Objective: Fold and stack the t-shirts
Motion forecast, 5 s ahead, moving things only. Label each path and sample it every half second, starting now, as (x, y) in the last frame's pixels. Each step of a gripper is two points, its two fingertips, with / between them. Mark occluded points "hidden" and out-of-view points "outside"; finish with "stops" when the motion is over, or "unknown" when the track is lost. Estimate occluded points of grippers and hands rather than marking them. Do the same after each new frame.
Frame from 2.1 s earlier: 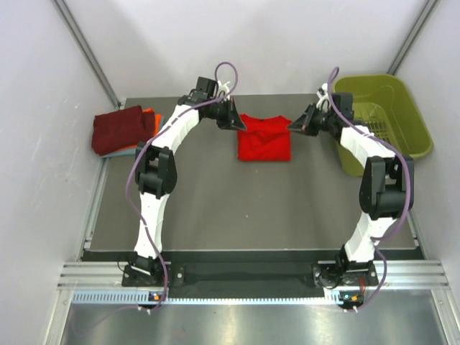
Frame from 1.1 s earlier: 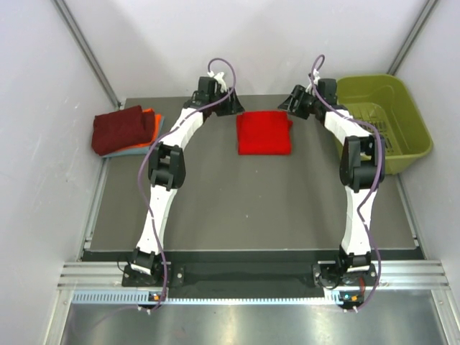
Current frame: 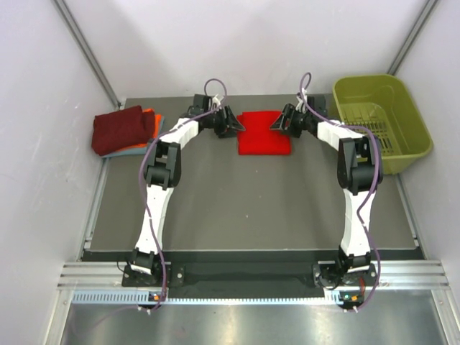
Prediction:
bright red t-shirt: (264, 133) (264, 134) (264, 134) (207, 115) (177, 118) (152, 111) (135, 110) (128, 119) (133, 119) (132, 116) (127, 115)
robot's left gripper: (238, 135)/(245, 130) (251, 137)/(255, 134) (250, 136)/(251, 136) (205, 107)/(206, 106) (174, 110)/(174, 109) (141, 99)/(142, 99) (128, 98)/(129, 98) (116, 109)/(117, 109) (121, 106)/(122, 106) (122, 104)/(124, 104) (121, 108)/(122, 108)
robot's right gripper: (270, 129)/(279, 133) (269, 133)/(278, 137) (267, 132)/(276, 137) (279, 116)/(291, 120) (281, 128)/(294, 132) (282, 130)/(295, 134) (282, 132)/(295, 137) (283, 134)/(295, 138) stops

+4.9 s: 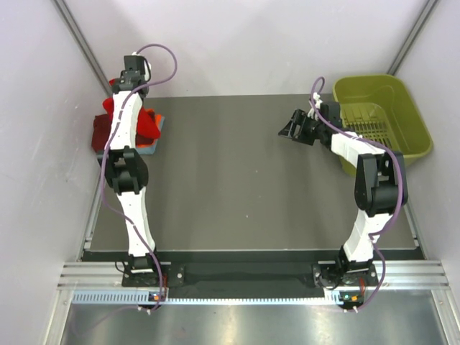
bright red t-shirt: (130, 115) (120, 114) (122, 119) (121, 121) stops
robot's left gripper: (124, 104)/(125, 105) (110, 109)/(111, 110) (107, 112)/(117, 116) (173, 77)/(185, 86) (153, 109)/(164, 114) (150, 117)/(158, 121) (146, 122)/(154, 126) (143, 127)/(143, 127) (142, 131)/(142, 131) stops
robot's right gripper: (279, 134)/(292, 139) (279, 135)/(292, 140) (278, 135)/(291, 140) (275, 137)/(289, 141) (275, 138)/(289, 142) (273, 138)/(286, 142) (271, 135)/(283, 141) (270, 138)/(283, 144) stops

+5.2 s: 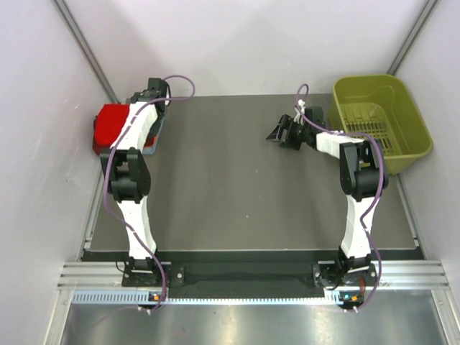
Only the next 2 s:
robot's left gripper: (136, 132)/(146, 137) (189, 98)/(210, 107) (204, 106)/(225, 108) (201, 94)/(223, 95) (190, 86)/(214, 87)
robot's right gripper: (267, 139)/(279, 145) (275, 119)/(293, 122) (307, 101)/(334, 98) (312, 110)/(340, 106) (320, 101)/(350, 98)

